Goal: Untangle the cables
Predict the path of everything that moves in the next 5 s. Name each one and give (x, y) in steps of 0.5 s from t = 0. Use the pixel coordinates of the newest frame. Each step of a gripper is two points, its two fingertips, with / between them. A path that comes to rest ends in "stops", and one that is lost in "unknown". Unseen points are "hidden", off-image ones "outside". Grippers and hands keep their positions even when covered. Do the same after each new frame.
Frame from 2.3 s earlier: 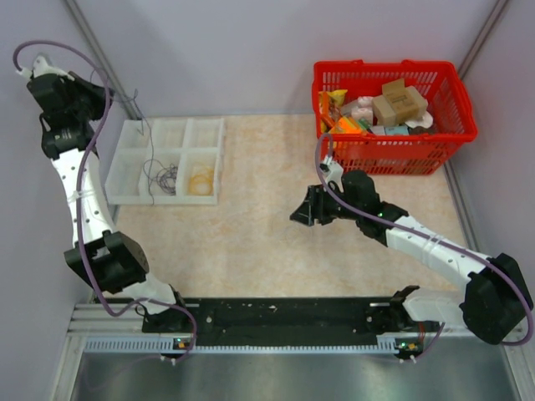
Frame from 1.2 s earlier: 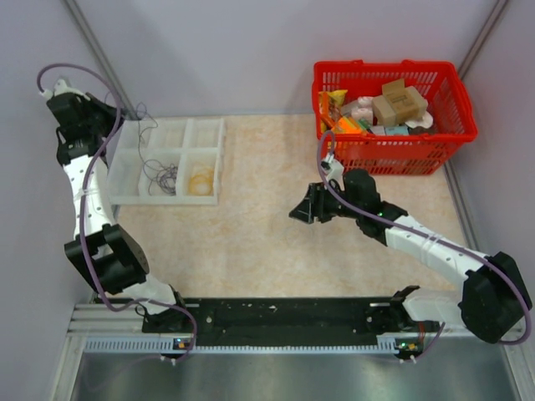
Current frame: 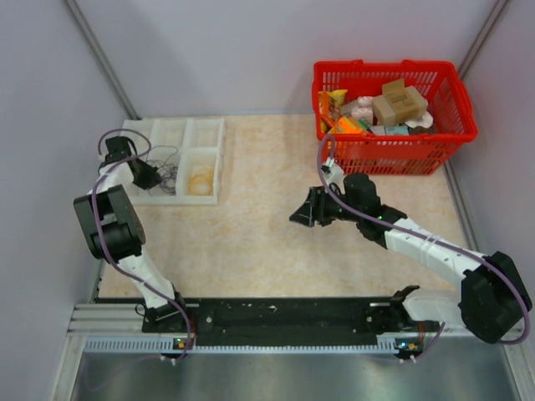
robot's left gripper: (160, 181)/(161, 180) (158, 191)/(167, 174) (141, 149)/(153, 133) (136, 145)/(152, 137) (146, 153)/(155, 149) (153, 159)/(153, 159) (159, 177)/(159, 177) (144, 176)/(167, 164) (175, 152)/(200, 146) (287, 235)/(309, 254) (289, 228)/(308, 247)
robot's right gripper: (291, 217)/(301, 214) (293, 217)/(303, 214) (293, 217)/(303, 214) (297, 213)/(307, 211) (297, 214)/(307, 211) (297, 214)/(306, 212) (296, 213)/(305, 211) (298, 215)/(307, 212) (306, 221)/(318, 218) (353, 199)/(369, 198) (351, 202)/(367, 201)

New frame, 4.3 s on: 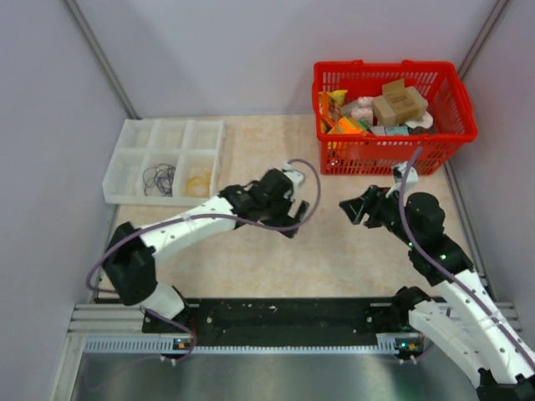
thin white cable: (298, 234) (298, 234) (297, 234) (285, 227) (246, 211) (190, 192) (133, 173) (128, 172) (127, 175) (127, 175) hidden
robot's left gripper: (270, 215)/(295, 229) (292, 229)/(312, 248) (286, 228)/(301, 241) (291, 232)/(291, 232) (226, 168)/(226, 168) (133, 146)/(133, 146) (129, 160)/(129, 160) (124, 159)/(124, 159) (127, 175)/(137, 164) (121, 168)/(131, 156) (222, 157)/(237, 154)
robot's right gripper: (341, 201)/(356, 201) (353, 201)/(369, 200) (349, 203)/(365, 201) (346, 202)/(362, 200) (331, 201)/(346, 199) (320, 200)/(333, 197) (320, 198)/(333, 195) (320, 199)/(333, 196) (318, 199)/(331, 197) (317, 200)/(330, 198) (332, 206)/(350, 204)

